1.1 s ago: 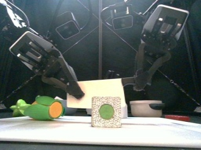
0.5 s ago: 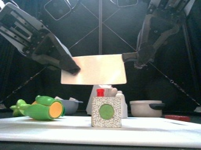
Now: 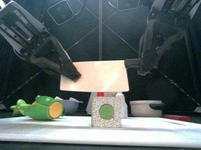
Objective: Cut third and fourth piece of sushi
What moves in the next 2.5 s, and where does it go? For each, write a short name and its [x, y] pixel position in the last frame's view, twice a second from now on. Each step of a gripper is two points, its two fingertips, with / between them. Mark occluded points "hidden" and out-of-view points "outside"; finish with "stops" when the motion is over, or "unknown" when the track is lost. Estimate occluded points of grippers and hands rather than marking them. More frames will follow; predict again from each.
toy cleaver: [100, 75] [101, 80] [101, 91] [101, 105] [97, 105] [95, 103]
left gripper: [78, 78]/[77, 77] [79, 84]/[78, 83] [79, 95]/[78, 93] [78, 108]/[76, 105] [72, 109]/[71, 106] [69, 108]/[69, 105]
right gripper: [144, 72]/[141, 74] [145, 77]/[142, 78] [148, 89]/[145, 89] [152, 105]/[148, 104] [149, 102]/[145, 101] [150, 99]/[145, 99]

